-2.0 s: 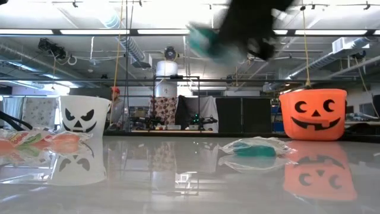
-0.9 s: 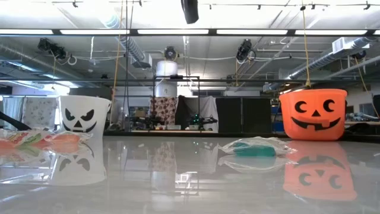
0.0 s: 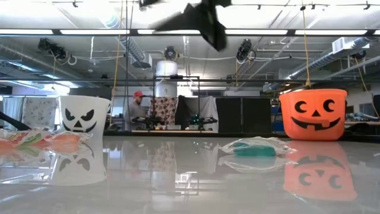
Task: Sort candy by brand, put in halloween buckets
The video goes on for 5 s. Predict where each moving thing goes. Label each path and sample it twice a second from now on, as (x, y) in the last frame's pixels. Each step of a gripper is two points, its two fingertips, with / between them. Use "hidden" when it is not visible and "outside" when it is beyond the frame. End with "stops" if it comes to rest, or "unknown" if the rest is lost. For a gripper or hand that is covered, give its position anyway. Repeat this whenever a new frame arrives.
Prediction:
robot's right gripper: (138, 7)/(149, 30) (175, 56)/(189, 73) (213, 87)/(223, 98) (248, 115)/(258, 118) (263, 148)/(273, 151) (208, 109)/(209, 110) outside outside outside outside (208, 41)/(214, 54)

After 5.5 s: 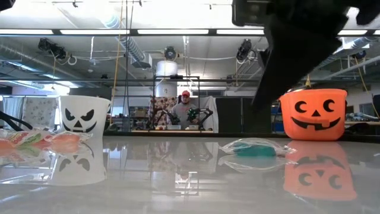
teal wrapped candy: (256, 147) (255, 147) (181, 84) (129, 16) hidden hidden hidden hidden hidden hidden hidden
robot's right gripper: (257, 110)/(254, 114) (282, 161)/(275, 158) (211, 112)/(211, 113) (135, 14)/(136, 15) outside outside outside outside (124, 0)/(133, 23) (94, 31)/(103, 50) (84, 61)/(95, 76)

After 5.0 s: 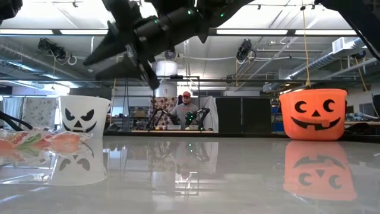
red wrapped candy: (40, 137) (40, 137) (40, 137) (40, 137) (40, 137) (40, 137) (37, 137) (36, 137) (39, 77) hidden hidden
robot's left gripper: outside outside (9, 47)/(5, 38) (18, 106)/(15, 103) outside outside (25, 127)/(34, 129) (21, 144)/(28, 145) (45, 91)/(45, 90) outside outside
robot's right gripper: (84, 61)/(95, 76) (97, 84)/(108, 95) (135, 68)/(141, 77) (157, 84)/(159, 94) (141, 72)/(145, 84) (140, 71)/(144, 83) (143, 70)/(146, 84) (145, 72)/(149, 85) (145, 75)/(149, 87) (141, 74)/(145, 86) (135, 71)/(141, 83)

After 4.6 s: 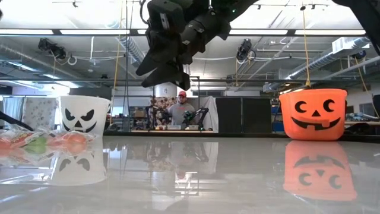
robot's left gripper: outside outside outside outside (14, 44)/(7, 38) (6, 88)/(4, 82) outside outside (10, 117)/(9, 117) outside outside
robot's right gripper: (139, 73)/(144, 85) (134, 71)/(140, 83) (131, 66)/(137, 80) (131, 67)/(137, 80) (135, 73)/(140, 84) (136, 73)/(141, 84) (138, 77)/(143, 86) (139, 77)/(144, 87) (142, 80)/(147, 90) (127, 70)/(131, 80) (108, 76)/(113, 85)

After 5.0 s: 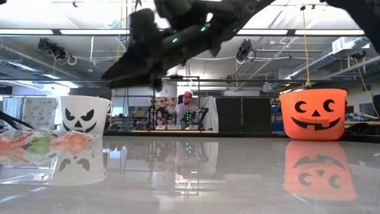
orange wrapped candy: (75, 138) (75, 138) (80, 137) (76, 63) (75, 7) (73, 3) (65, 3) hidden hidden hidden hidden
robot's left gripper: outside outside outside outside outside (77, 1)/outside (71, 0)/outside outside outside outside outside
robot's right gripper: (108, 76)/(113, 85) (77, 119)/(87, 124) (94, 144)/(96, 144) (84, 74)/(84, 75) outside outside (82, 1)/(82, 3) (96, 21)/(101, 35) (101, 29)/(106, 43) (105, 39)/(111, 52) (110, 58)/(116, 69)

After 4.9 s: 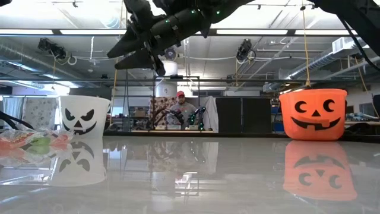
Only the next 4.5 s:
red wrapped candy: (58, 141) (58, 141) (58, 141) (58, 141) (58, 141) (59, 127) (64, 68) hidden hidden hidden
robot's left gripper: outside outside (13, 47)/(20, 36) (39, 104)/(55, 101) (53, 136)/(69, 132) (64, 139)/(66, 138) (68, 75)/(69, 75) outside outside outside
robot's right gripper: (109, 55)/(116, 66) (109, 58)/(116, 68) (113, 62)/(120, 73) (127, 64)/(133, 75) (148, 56)/(152, 65) (153, 58)/(157, 67) (152, 59)/(156, 68) (148, 73)/(154, 82) (133, 71)/(140, 83) (124, 70)/(131, 83)

